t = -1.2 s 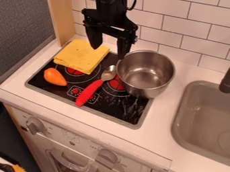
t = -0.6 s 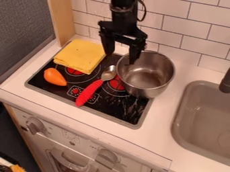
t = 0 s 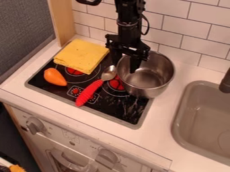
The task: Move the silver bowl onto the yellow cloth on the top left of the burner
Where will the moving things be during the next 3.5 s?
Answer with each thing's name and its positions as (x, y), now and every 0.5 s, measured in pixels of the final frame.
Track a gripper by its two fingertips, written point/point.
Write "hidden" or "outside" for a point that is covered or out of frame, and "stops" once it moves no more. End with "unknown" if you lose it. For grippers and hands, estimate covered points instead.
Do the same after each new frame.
silver bowl: (146, 74) (145, 72) (126, 55) (107, 38) (91, 39) (84, 43) (81, 46) (81, 46)
black robot gripper: (115, 65)/(132, 73) (115, 64)/(121, 67) (97, 48)/(102, 51) (78, 32)/(83, 34) (64, 34)/(69, 36) (58, 35)/(67, 37) (56, 34)/(72, 36) (66, 15)/(89, 20)

